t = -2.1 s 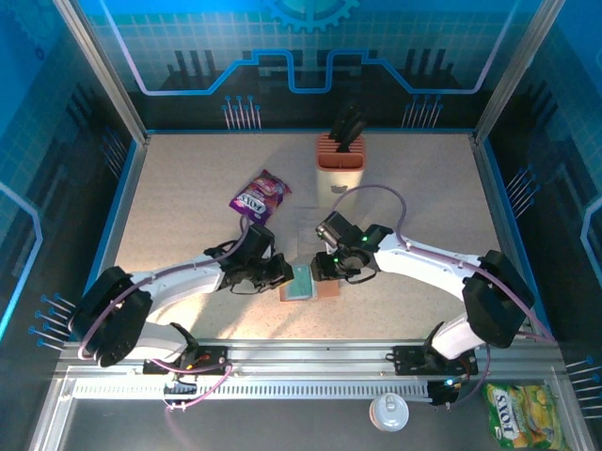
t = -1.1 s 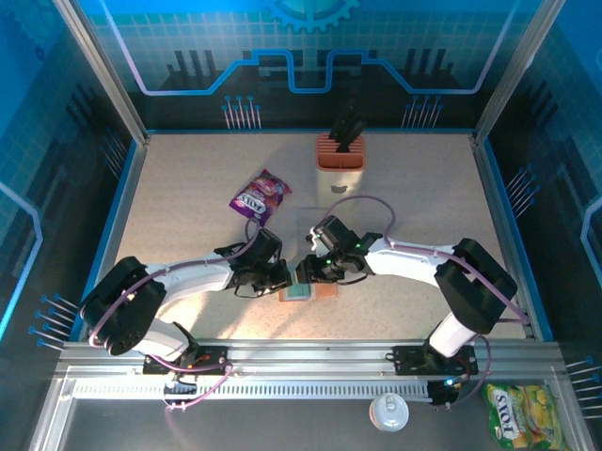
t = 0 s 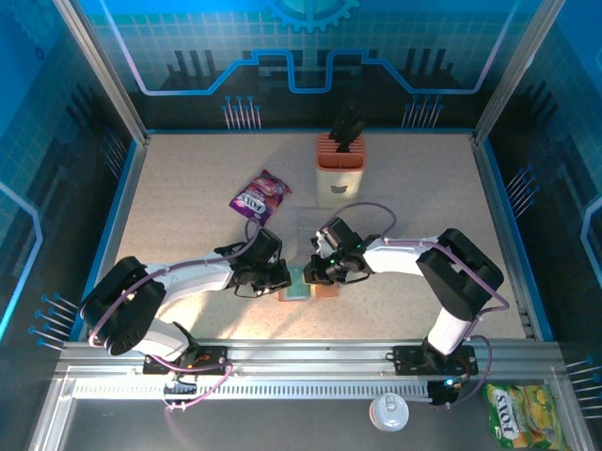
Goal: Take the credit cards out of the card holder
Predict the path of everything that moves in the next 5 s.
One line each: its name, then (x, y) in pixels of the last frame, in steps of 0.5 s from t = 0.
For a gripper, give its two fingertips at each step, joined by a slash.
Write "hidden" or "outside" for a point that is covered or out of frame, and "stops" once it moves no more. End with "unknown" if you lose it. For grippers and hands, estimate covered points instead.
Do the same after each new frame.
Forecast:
teal credit card: (297, 281) (298, 281) (299, 281) (302, 281) (302, 281) (303, 281) (304, 281) (304, 281) (306, 280) (310, 271) (313, 259)
robot's right gripper: (305, 281)/(307, 281) (301, 280)/(308, 282) (304, 280)/(313, 282) (308, 279)/(316, 280) (309, 279)/(318, 280) (310, 278)/(319, 279) (308, 280)/(315, 281) (309, 280)/(313, 281) (311, 278)/(313, 278) (319, 277)/(320, 277) (323, 266)/(324, 266)

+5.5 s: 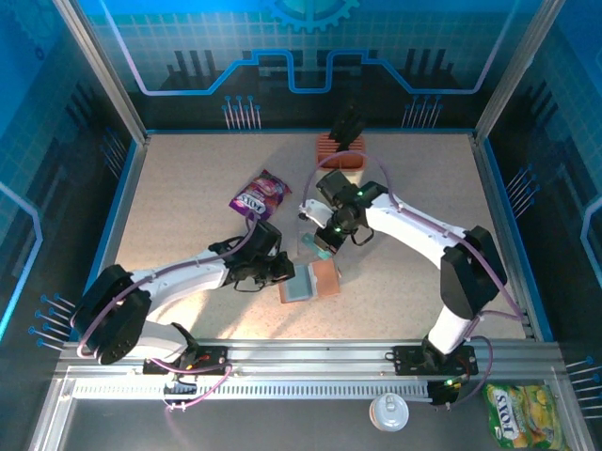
teal credit card: (317, 246) (317, 239) (317, 232) (318, 239) (318, 244) stops
robot's left gripper: (290, 276)/(292, 275) (283, 282)/(286, 281) (282, 282)/(285, 281) (280, 280)/(283, 279) (277, 279)/(280, 278) (276, 279)/(279, 278) (277, 278)/(280, 277) (282, 280)/(283, 279) stops
robot's right gripper: (320, 245)/(321, 244) (318, 232)/(318, 231) (319, 229)/(319, 229) (320, 239)/(320, 238) (318, 243)/(318, 242) (315, 241)/(316, 234) (313, 229)/(316, 222) (310, 259)/(316, 256) (319, 282)/(325, 280) (322, 279)/(328, 278) (325, 277)/(331, 274)

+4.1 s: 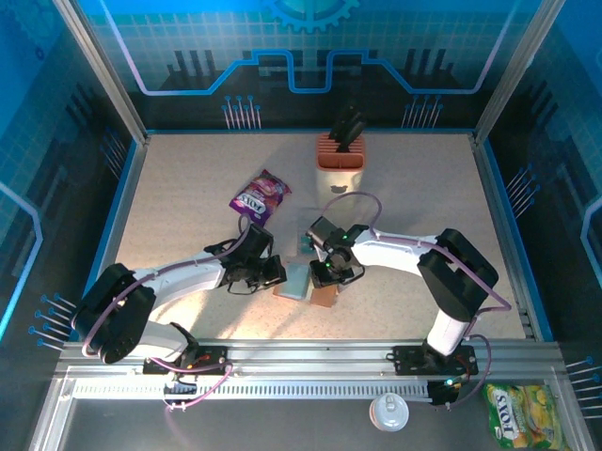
robot's left gripper: (282, 280)/(284, 280) (281, 282)/(283, 281) (280, 284)/(281, 283) (280, 284)/(282, 284) (282, 289)/(283, 288) (281, 293)/(282, 292) (280, 287)/(282, 286) (279, 290)/(280, 289) (278, 290)/(280, 290) (278, 290)/(282, 289) (282, 281)/(287, 279)
robot's right gripper: (318, 283)/(325, 282) (322, 279)/(329, 277) (325, 276)/(332, 274) (317, 278)/(325, 275) (303, 280)/(315, 278) (295, 283)/(308, 282) (294, 282)/(307, 281) (293, 283)/(306, 282) (295, 283)/(308, 283) stops

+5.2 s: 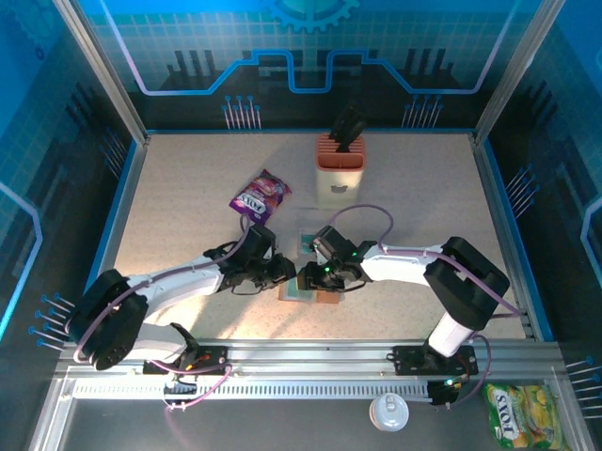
robot's left gripper: (290, 278)/(295, 275) (293, 278)/(298, 276) (297, 277)/(301, 275) (299, 277)/(302, 275) (293, 277)/(297, 275) (294, 278)/(298, 276) (291, 279)/(297, 275) (296, 279)/(301, 276) (312, 272)/(320, 268) (316, 274)/(327, 269) (288, 268)/(297, 262)
robot's right gripper: (301, 286)/(313, 287) (304, 285)/(314, 287) (305, 285)/(315, 287) (306, 285)/(314, 287) (305, 285)/(312, 287) (305, 285)/(311, 287) (305, 285)/(312, 287) (307, 284)/(313, 285) (326, 273)/(333, 275) (330, 275)/(338, 277) (318, 279)/(326, 280)

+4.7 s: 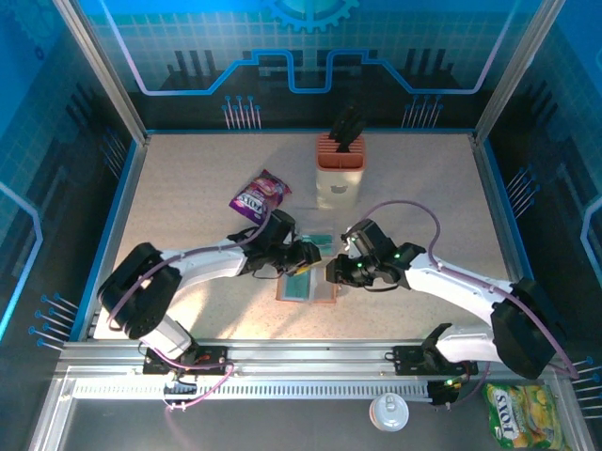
robot's left gripper: (309, 266)/(320, 261) (277, 276)/(287, 270) (278, 284)/(287, 278) (280, 289)/(289, 283) (280, 286)/(288, 281) (290, 275)/(293, 273) (292, 278)/(293, 277) stops
robot's right gripper: (327, 277)/(335, 278) (312, 281)/(320, 282) (306, 284)/(314, 284) (305, 284)/(314, 285) (303, 283)/(312, 283) (301, 283)/(310, 284) (299, 281)/(307, 282) (299, 281)/(307, 282) (300, 281)/(308, 282) (304, 281)/(312, 282) (304, 278)/(312, 279)

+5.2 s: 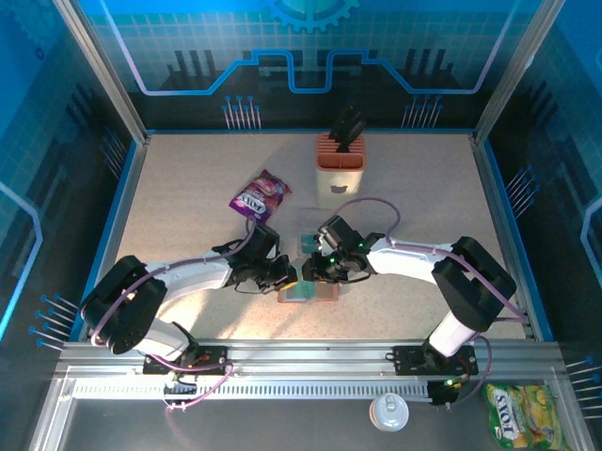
teal credit card: (302, 283) (302, 283) (303, 283) (303, 283) (304, 282) (305, 282) (308, 280) (314, 278) (321, 267) (326, 251) (324, 232)
robot's left gripper: (295, 282)/(297, 281) (296, 284)/(297, 283) (293, 285)/(294, 285) (293, 286)/(294, 285) (293, 286)/(294, 285) (293, 286)/(294, 285) (292, 286)/(293, 285) (293, 282)/(295, 281) (288, 276)/(292, 274) (278, 279)/(282, 276) (273, 276)/(277, 274)
robot's right gripper: (305, 277)/(313, 279) (308, 279)/(316, 280) (307, 280)/(314, 281) (306, 280)/(314, 282) (308, 281)/(312, 282) (310, 280)/(312, 281) (316, 280)/(319, 281) (320, 277)/(321, 277) (322, 259)/(323, 259) (329, 251)/(330, 250) (324, 229)/(324, 228)

